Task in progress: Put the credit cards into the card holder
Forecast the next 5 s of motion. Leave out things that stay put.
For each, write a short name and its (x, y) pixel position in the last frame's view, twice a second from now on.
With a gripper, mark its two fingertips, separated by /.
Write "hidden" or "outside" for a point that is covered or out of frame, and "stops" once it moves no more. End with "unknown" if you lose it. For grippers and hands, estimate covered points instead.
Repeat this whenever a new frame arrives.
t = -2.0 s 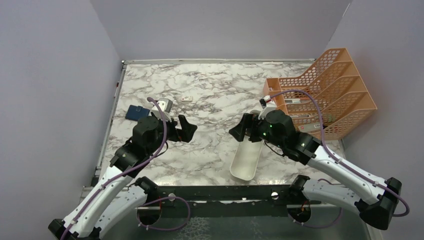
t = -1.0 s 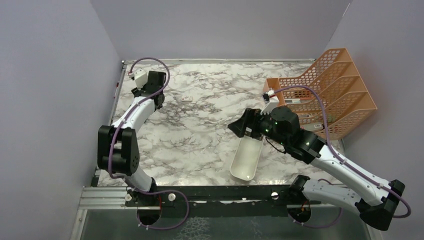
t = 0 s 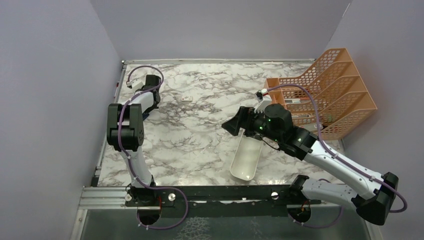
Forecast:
navy blue card holder: (137, 113) (137, 113) (138, 115) (138, 116) (138, 116) (147, 116) (167, 116) (198, 121) (207, 124) stops
robot's left gripper: (144, 111)/(144, 111) (162, 112)/(162, 112) (136, 110)/(151, 101) (133, 116)/(149, 109) (129, 118)/(144, 110) (135, 115)/(147, 109) (163, 114)/(172, 108) (200, 119)/(205, 117) (207, 124)/(210, 120) stops
robot's right gripper: (223, 124)/(238, 123) (224, 123)/(237, 123) (225, 125)/(238, 124) (225, 126)/(238, 124) (226, 127)/(240, 125) (229, 127)/(242, 125) (227, 128)/(240, 126) (217, 132)/(223, 128) (215, 133)/(220, 124) (210, 128)/(215, 117) (213, 123)/(213, 123)

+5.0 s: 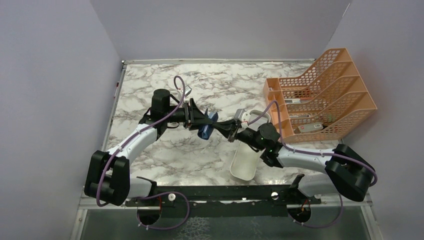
navy blue card holder: (208, 125) (210, 122) (206, 130) (192, 142) (192, 142) (195, 141) (197, 140) (206, 129) (199, 138) (197, 148) (194, 150)
robot's left gripper: (209, 125)/(212, 122) (209, 123)/(215, 119) (201, 116)/(210, 116) (187, 114)/(197, 115) (183, 131)/(193, 129) (186, 141)/(193, 139) (189, 140)/(195, 138) (189, 122)/(197, 118) (186, 131)/(193, 123) (176, 136)/(182, 128) (177, 143)/(180, 139)
robot's right gripper: (213, 123)/(213, 123) (215, 121)/(215, 121) (216, 128)/(216, 128) (211, 130)/(216, 128) (202, 136)/(210, 139) (198, 137)/(207, 143) (203, 138)/(203, 138) (211, 129)/(211, 129) (206, 140)/(206, 139) (195, 156)/(197, 147) (188, 156)/(193, 149)

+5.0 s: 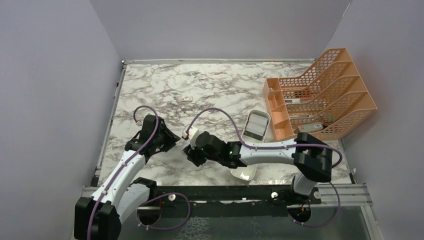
navy blue card holder: (194, 151) (195, 150) (196, 150) (196, 150) (197, 149) (205, 146) (210, 143) stops
robot's left gripper: (176, 142)/(179, 138) (188, 143)/(188, 143) (188, 147)/(188, 147) (188, 147)/(188, 147) (187, 146)/(187, 146) (184, 133)/(190, 129) (193, 135)/(200, 132) (185, 125)/(194, 124) (188, 136)/(195, 135) (194, 139)/(201, 137) (198, 135)/(206, 133)
robot's right gripper: (188, 157)/(193, 150) (195, 150)/(201, 145) (194, 151)/(199, 146) (197, 149)/(199, 147) (201, 150)/(202, 148) (202, 135)/(203, 134) (206, 129)/(206, 128) (204, 129)/(205, 128) (210, 139)/(211, 138) (216, 147)/(216, 146) (215, 145)/(215, 145)

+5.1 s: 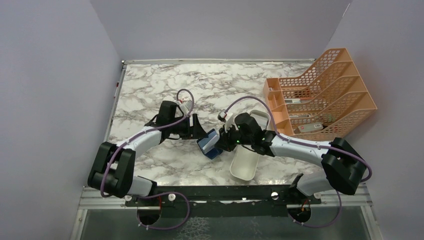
navy blue card holder: (211, 144) (211, 144) (209, 141) (202, 131) (200, 133) (201, 140) stops
robot's left gripper: (200, 137)/(208, 135) (204, 137)/(209, 137) (203, 136)/(203, 136) (194, 127)/(194, 127) (192, 130)/(192, 130) (193, 137)/(193, 137) stops
robot's right gripper: (215, 145)/(216, 145) (215, 145)/(216, 144) (214, 146)/(217, 142) (203, 137)/(210, 135) (195, 132)/(199, 132) (198, 131)/(201, 131) (208, 138)/(210, 138) (210, 132)/(215, 129) (228, 121)/(234, 116) (249, 126)/(255, 118) (254, 129)/(260, 120)

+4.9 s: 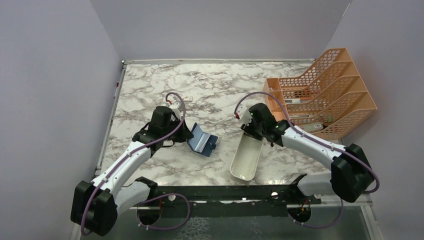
black credit card: (254, 135) (254, 135) hidden hidden hidden hidden hidden hidden hidden (237, 116) (215, 124)
robot's right gripper: (255, 130)/(260, 121) (253, 130)/(258, 121) (251, 134)/(257, 123) (250, 134)/(255, 122) (252, 132)/(255, 125) (252, 130)/(255, 125) (253, 129)/(255, 125) (253, 128)/(254, 128) (250, 127)/(250, 127) (237, 112)/(237, 112) (217, 121)/(217, 121)

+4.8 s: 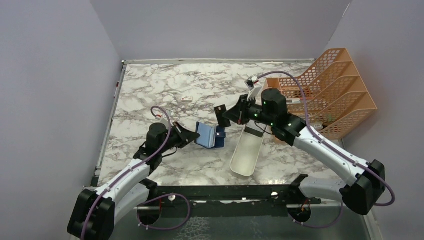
navy blue card holder: (210, 135) (206, 137) (203, 140) (200, 142) stops
black credit card: (222, 116) (207, 134) (207, 136) (206, 137) (204, 136) (203, 136) (201, 138) (201, 140) stops
robot's left gripper: (199, 134)/(199, 134) (196, 136)/(196, 136) (192, 139)/(193, 139) (184, 141)/(186, 140) (183, 143)/(183, 143) stops
robot's right gripper: (224, 114)/(224, 114) (209, 132)/(209, 132) (207, 135)/(207, 135) (207, 136)/(207, 136) (204, 134)/(204, 134) (203, 135)/(203, 135) (202, 136)/(202, 136) (201, 139)/(201, 139) (204, 139)/(204, 139) (203, 140)/(203, 140) (199, 140)/(202, 141)

